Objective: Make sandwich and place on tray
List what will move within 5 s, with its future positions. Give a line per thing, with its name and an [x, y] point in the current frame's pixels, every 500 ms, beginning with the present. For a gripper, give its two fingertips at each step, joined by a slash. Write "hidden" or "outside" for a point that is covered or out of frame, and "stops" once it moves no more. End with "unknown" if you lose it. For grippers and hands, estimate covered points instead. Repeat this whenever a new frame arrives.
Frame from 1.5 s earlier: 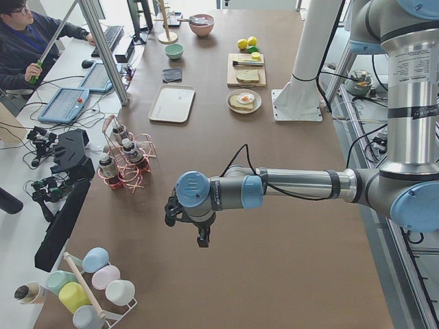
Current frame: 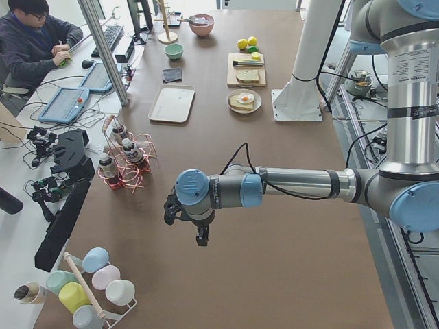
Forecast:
robot's left gripper: [206, 239]/[208, 214] [196, 233]/[202, 208] [177, 217]/[190, 195] [169, 187]/[184, 170] [179, 167]/[188, 149] [193, 141]/[198, 124] [204, 123]/[207, 108] [206, 119]/[209, 104] stops
robot's right gripper: [225, 6]/[227, 0] [223, 5]/outside [217, 4]/outside [213, 9]/[211, 6] [212, 28]/[211, 25] [222, 42]/[223, 38] [237, 59]/[239, 54] [249, 67]/[249, 62] [249, 70]/[249, 66] [252, 72]/[252, 69] [253, 73]/[253, 70]

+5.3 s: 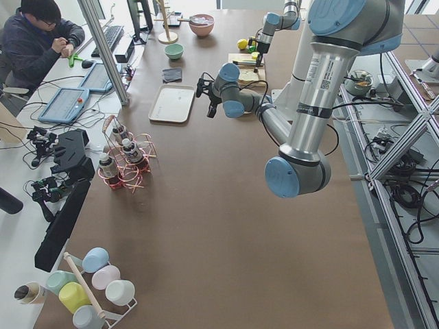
robot's left gripper: [209, 116]/[211, 101] [209, 116]/[211, 101] [210, 115]/[212, 100] [212, 115]/[215, 100] [212, 115]/[215, 100] [212, 115]/[215, 101] [214, 116]/[217, 101] [214, 115]/[218, 101] [214, 115]/[218, 101] [216, 115]/[220, 101] [225, 113]/[227, 99]
robot's right gripper: [254, 73]/[254, 72] [254, 69]/[254, 68] [251, 64]/[251, 64] [249, 72]/[249, 71] [254, 83]/[254, 83] [254, 88]/[254, 87] [251, 89]/[251, 89] [250, 90]/[250, 89] [250, 90]/[250, 90] [243, 87]/[244, 83] [223, 72]/[225, 67]

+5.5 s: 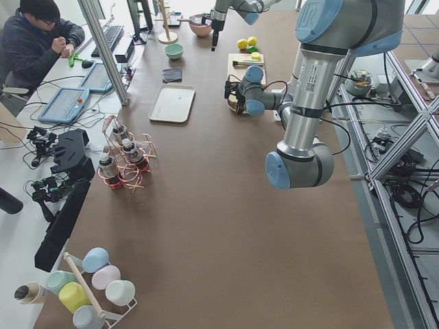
top bread slice: [242, 99] [242, 99] [242, 99] [240, 96] [238, 93] [233, 90] [212, 85] [193, 87] [175, 92] [168, 93] [171, 92]
round white plate with bread and fried egg: [244, 101] [244, 101] [244, 101] [242, 99] [240, 96] [235, 93] [213, 89] [195, 90] [177, 96] [170, 97] [173, 96]
robot's left gripper: [237, 113]/[238, 100] [242, 114]/[242, 109] [241, 115]/[241, 109] [241, 116]/[241, 112] [241, 111]/[241, 111] [234, 105]/[234, 104] [215, 100]/[215, 100] [191, 101]/[191, 101] [170, 106]/[170, 105] [169, 107]/[169, 106] [171, 106]/[171, 104]
robot's right gripper: [212, 51]/[212, 44] [210, 36]/[210, 30] [211, 34]/[210, 28] [210, 34]/[210, 28] [210, 34]/[210, 28] [211, 33]/[210, 27] [214, 27]/[213, 20] [217, 13]/[215, 6] [222, 3]/outside outside outside

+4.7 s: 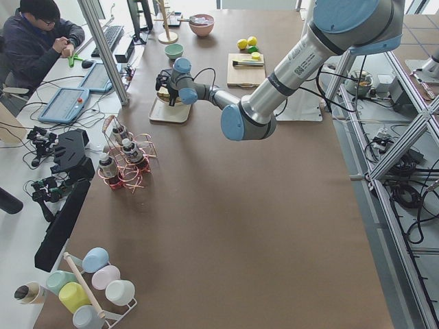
robot's left gripper: [171, 106]/[171, 105] [169, 107]/[171, 100] [172, 107]/[175, 93] [175, 121]/[180, 106] [172, 156]/[180, 139] [183, 209]/[195, 190] [192, 240]/[202, 218] [197, 252]/[205, 228] [202, 255]/[209, 230] [204, 257]/[210, 233] [205, 259]/[212, 234]
robot's right gripper: outside outside [227, 0]/outside [230, 2]/outside [229, 6]/[229, 1] stops

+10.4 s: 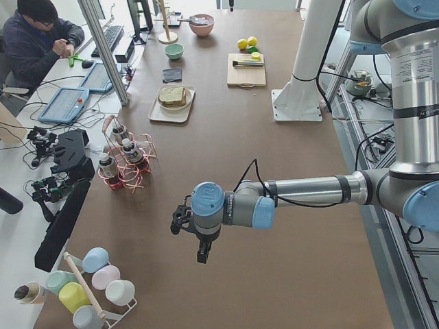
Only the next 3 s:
robot's left gripper: [205, 257]/[211, 233] [205, 258]/[212, 233] [206, 258]/[213, 233] [211, 256]/[216, 232] [217, 256]/[222, 231] [219, 258]/[223, 232] [222, 274]/[224, 248]

